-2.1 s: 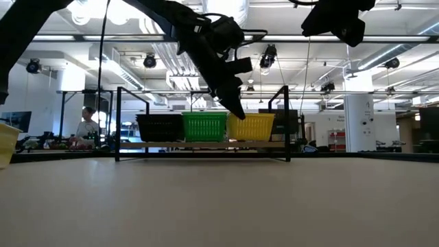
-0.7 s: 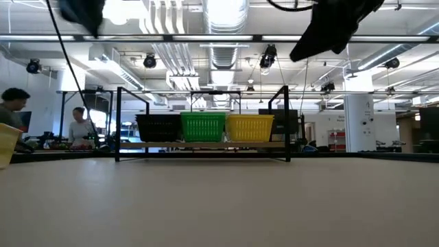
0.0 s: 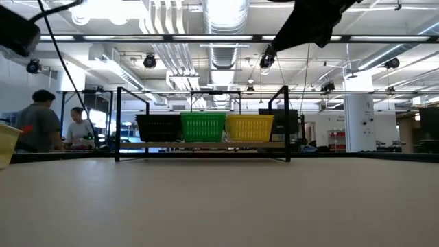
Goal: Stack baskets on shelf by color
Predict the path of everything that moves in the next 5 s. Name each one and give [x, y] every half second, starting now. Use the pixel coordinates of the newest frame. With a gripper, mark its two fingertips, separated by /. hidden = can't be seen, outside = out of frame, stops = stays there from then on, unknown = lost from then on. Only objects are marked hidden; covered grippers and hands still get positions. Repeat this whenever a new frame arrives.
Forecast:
yellow plastic basket: [5, 145] [29, 111] [52, 76] [255, 30] [254, 89] [253, 105] [251, 108] [250, 115] [250, 119] [251, 122] [252, 125]
left gripper: outside outside [33, 8]/[40, 8] outside [257, 95]/[260, 95] [254, 102]/[257, 103] [249, 106]/[252, 107] [248, 105]/[252, 107] [251, 106]/[254, 107] [254, 107]/[258, 108] [258, 108]/[261, 108]
right gripper: [270, 48]/[273, 51] [289, 38]/[292, 41] [308, 29]/[311, 31] [349, 16]/[353, 19] [361, 21]/[365, 24] [355, 20]/[358, 23] [350, 19]/[353, 21] [348, 18]/[351, 21] [347, 17]/[350, 20] stops

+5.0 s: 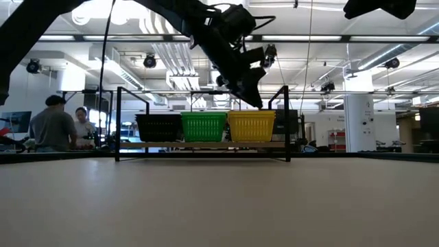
left gripper: [258, 108]/[261, 108] [259, 110]/[263, 110] [259, 96]/[262, 97] [236, 25]/[242, 21] outside outside outside outside outside [104, 30]/[106, 34] [102, 34]/[104, 38]
right gripper: [344, 16]/[348, 19] [344, 16]/[348, 19] [344, 16]/[348, 19] [366, 12]/[369, 16] outside [381, 15]/[382, 19] [358, 43]/[359, 46] [343, 62]/[344, 66] [340, 66]/[342, 69] stops

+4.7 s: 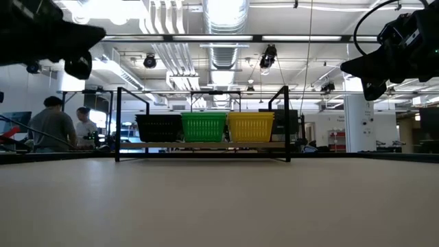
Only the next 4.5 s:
left gripper: [104, 30]/[106, 34] [103, 41]/[104, 44] [111, 68]/[112, 71] [112, 75]/[113, 79] [112, 83]/[113, 86] [112, 90]/[114, 93] stops
right gripper: [340, 66]/[342, 69] [340, 66]/[342, 69] [340, 66]/[342, 69] [343, 63]/[344, 66] [346, 60]/[347, 63] stops

